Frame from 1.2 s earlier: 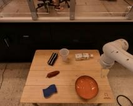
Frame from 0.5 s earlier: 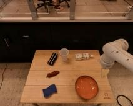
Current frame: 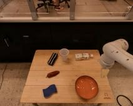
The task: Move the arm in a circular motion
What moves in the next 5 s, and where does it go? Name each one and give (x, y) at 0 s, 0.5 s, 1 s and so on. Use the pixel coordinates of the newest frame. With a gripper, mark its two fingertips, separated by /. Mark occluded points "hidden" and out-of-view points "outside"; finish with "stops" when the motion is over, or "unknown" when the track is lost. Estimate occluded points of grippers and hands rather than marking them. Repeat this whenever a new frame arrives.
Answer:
robot's right gripper: (103, 76)/(99, 61) (103, 76)/(99, 61) (99, 73)/(96, 59) (97, 74)/(94, 59) (96, 74)/(92, 59) (94, 73)/(91, 58) (94, 73)/(90, 58) (93, 72)/(90, 58) (95, 72)/(91, 58) (96, 72)/(92, 58) (95, 72)/(91, 58)

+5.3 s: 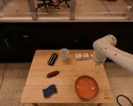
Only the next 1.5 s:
robot's right gripper: (97, 72)/(93, 58) (95, 72)/(91, 58) (97, 72)/(92, 58) (97, 72)/(93, 58)

